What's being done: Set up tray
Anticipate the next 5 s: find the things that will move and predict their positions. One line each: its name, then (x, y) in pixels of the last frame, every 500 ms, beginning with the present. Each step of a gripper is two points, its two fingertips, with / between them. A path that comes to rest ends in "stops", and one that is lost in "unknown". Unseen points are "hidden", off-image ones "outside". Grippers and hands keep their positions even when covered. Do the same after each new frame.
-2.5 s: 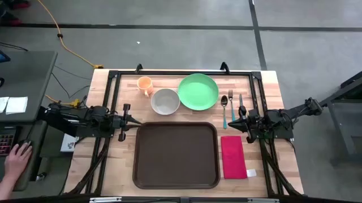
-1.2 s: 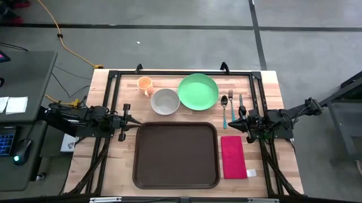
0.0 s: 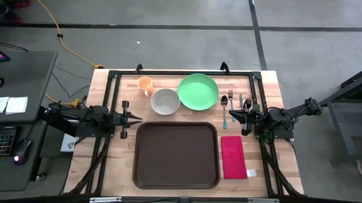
robot's left gripper: (141, 119)/(141, 122) (134, 98)/(135, 101) (135, 91)/(135, 92) (141, 80)/(142, 82) (136, 76)/(137, 78) (133, 78)/(136, 80) (137, 79)/(143, 85) (134, 76)/(140, 81) (137, 77)/(143, 81) stops

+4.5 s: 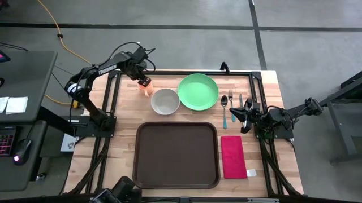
orange mug: (145, 86) (145, 86) (145, 86) (145, 86) (145, 86) (145, 86) (144, 87) (143, 87) (141, 87) (139, 90) (136, 92)
robot's left gripper: (137, 78)/(143, 83) (137, 78)/(141, 81) (137, 78)/(141, 81) (138, 79)/(142, 82) (138, 79)/(142, 82) (140, 80)/(140, 80) (140, 80)/(140, 80) (138, 79)/(138, 79) (138, 80)/(138, 80) (136, 83)/(136, 83) (132, 84)/(132, 84)

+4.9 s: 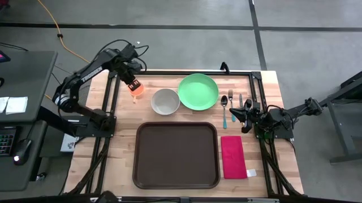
orange mug: (136, 91) (133, 96) (137, 104) (141, 112) (144, 120) (146, 130) (150, 130) (149, 132) stops
robot's left gripper: (133, 83)/(133, 83) (128, 89)/(128, 89) (130, 93)/(130, 93) (135, 101)/(135, 101) (139, 110)/(139, 110) (142, 120)/(142, 120) (146, 120)/(146, 120) (145, 124)/(145, 124) stops

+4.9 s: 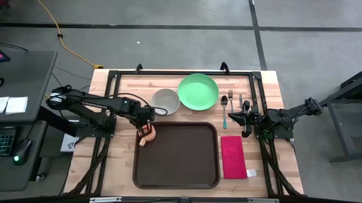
robot's left gripper: (144, 124)/(144, 125) (144, 123)/(145, 125) (144, 123)/(145, 127) (143, 122)/(145, 127) (142, 119)/(144, 124) (136, 107)/(139, 112) (127, 100)/(130, 105) (121, 92)/(124, 97) (117, 88)/(120, 94) (118, 93)/(120, 99) (128, 100)/(129, 106)

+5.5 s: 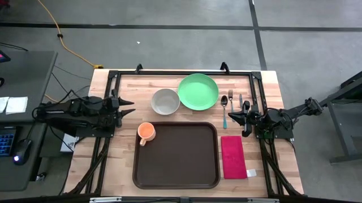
robot's right gripper: (228, 115)/(228, 115) (228, 114)/(228, 114) (229, 113)/(229, 113) (233, 106)/(233, 106) (239, 98)/(239, 98) (240, 98)/(240, 98) (240, 97)/(240, 97) (237, 96)/(237, 96) (236, 91)/(236, 91) (227, 87)/(227, 87) (217, 87)/(217, 87)

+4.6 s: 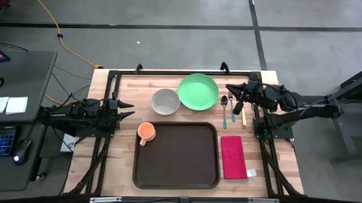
robot's right gripper: (224, 86)/(224, 86) (215, 88)/(215, 88) (208, 92)/(208, 92) (207, 96)/(207, 96) (206, 100)/(206, 100) (207, 104)/(207, 102) (209, 109)/(209, 106) (209, 109)/(210, 104) (210, 109)/(210, 103) (204, 107)/(204, 101) (205, 111)/(204, 105)

